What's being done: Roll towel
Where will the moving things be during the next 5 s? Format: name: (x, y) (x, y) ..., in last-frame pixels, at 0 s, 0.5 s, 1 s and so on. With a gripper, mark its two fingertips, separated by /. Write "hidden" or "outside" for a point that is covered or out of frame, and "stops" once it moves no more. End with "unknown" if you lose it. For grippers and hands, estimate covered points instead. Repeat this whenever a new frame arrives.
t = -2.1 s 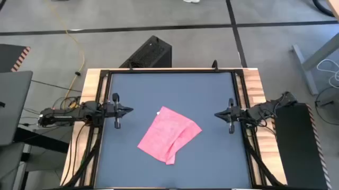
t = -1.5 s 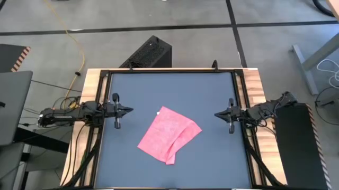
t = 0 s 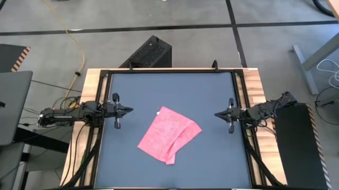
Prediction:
pink towel: (168, 135) (168, 135) (168, 135) (168, 135) (168, 135) (168, 135) (168, 135) (167, 135) (173, 113) (169, 105) (170, 118)
robot's left gripper: (133, 109)/(133, 109) (133, 108)/(133, 108) (135, 109)/(135, 109) (147, 117)/(147, 117) (162, 110)/(162, 112) (164, 104)/(164, 108) (164, 106)/(164, 110) (163, 107)/(163, 107) (157, 90)/(157, 90) (149, 102)/(149, 102) (152, 144)/(152, 144)
robot's right gripper: (214, 115)/(214, 114) (215, 113)/(215, 112) (221, 104)/(221, 103) (208, 108)/(209, 107) (196, 117)/(197, 115) (194, 127)/(197, 123) (196, 131)/(199, 127) (196, 125)/(196, 125) (193, 94)/(193, 94) (194, 103)/(194, 103) (196, 138)/(196, 138)

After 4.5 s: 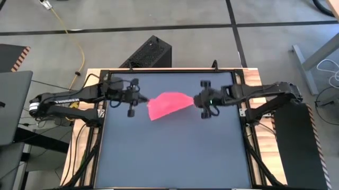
pink towel: (169, 105) (170, 118) (171, 131) (172, 133) (172, 132) (172, 132) (172, 132) (166, 136) (162, 138) (159, 139) (158, 138)
robot's left gripper: (149, 102)/(149, 102) (152, 144)/(152, 144) (148, 128)/(148, 128) (147, 126)/(147, 127) (151, 129)/(151, 133) (151, 143)/(151, 147) (151, 143)/(151, 146) (145, 134)/(145, 134) (138, 120)/(138, 123) (148, 128)/(148, 132) (146, 136)/(147, 136)
robot's right gripper: (194, 103)/(194, 103) (196, 138)/(196, 138) (191, 125)/(191, 125) (190, 121)/(190, 120) (190, 119)/(191, 113) (192, 141)/(191, 133) (194, 142)/(194, 137) (181, 158)/(181, 157) (176, 165)/(175, 161) (179, 154)/(177, 148) (170, 141)/(170, 141)

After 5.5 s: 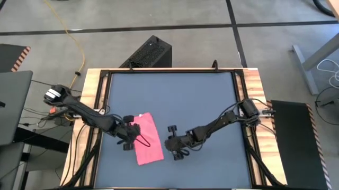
robot's left gripper: (137, 134)/(137, 135) (140, 149)/(139, 153) (144, 163)/(142, 168) (141, 161)/(140, 165) (139, 166)/(139, 166) (138, 169)/(138, 169) (138, 170)/(138, 173) (148, 173)/(147, 176) (148, 164)/(147, 167) (146, 165)/(146, 165) (146, 164)/(146, 164)
robot's right gripper: (165, 146)/(164, 144) (167, 161)/(165, 158) (165, 161)/(162, 156) (162, 156)/(160, 152) (163, 156)/(163, 156) (164, 159)/(164, 158) (164, 157)/(164, 157) (164, 156)/(164, 156) (164, 156)/(164, 156) (163, 157)/(163, 154) (166, 155)/(165, 150)

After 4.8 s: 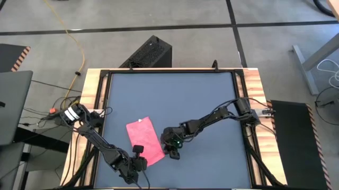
robot's left gripper: (146, 164)/(146, 164) (146, 164)/(146, 164) (145, 165)/(145, 165) (145, 165)/(145, 165) (143, 161)/(143, 161) (143, 160)/(143, 163) (147, 166)/(146, 170) (144, 168)/(143, 172) (143, 163)/(143, 167) (142, 165)/(142, 165) (140, 167)/(140, 167)
robot's right gripper: (165, 155)/(164, 150) (165, 163)/(162, 159) (163, 159)/(160, 155) (162, 156)/(161, 154) (164, 158)/(164, 157) (164, 158)/(164, 157) (164, 156)/(164, 156) stops

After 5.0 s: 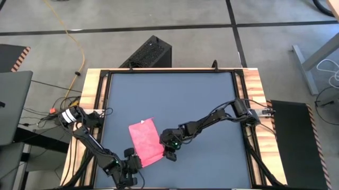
robot's left gripper: (140, 167)/(140, 167) (141, 168)/(141, 168) (141, 168)/(141, 168) (141, 167)/(141, 167) (141, 166)/(141, 166) (141, 165)/(141, 165) (141, 166)/(141, 166) (141, 166)/(141, 166) (139, 163)/(139, 163) (138, 161)/(138, 163) (148, 163)/(148, 168)

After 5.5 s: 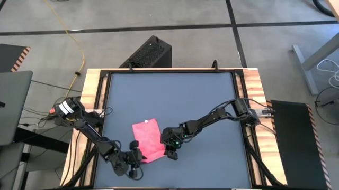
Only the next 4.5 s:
robot's left gripper: (147, 159)/(147, 163) (147, 158)/(147, 160) (146, 157)/(146, 158) (147, 153)/(147, 154) (149, 153)/(149, 154) (154, 153)/(154, 153) stops
robot's right gripper: (165, 154)/(165, 153) (165, 155)/(165, 152) (167, 152)/(168, 148) (168, 150)/(169, 145) (168, 150)/(169, 145) (168, 149)/(169, 145) (173, 143)/(174, 138) (171, 151)/(169, 146) stops

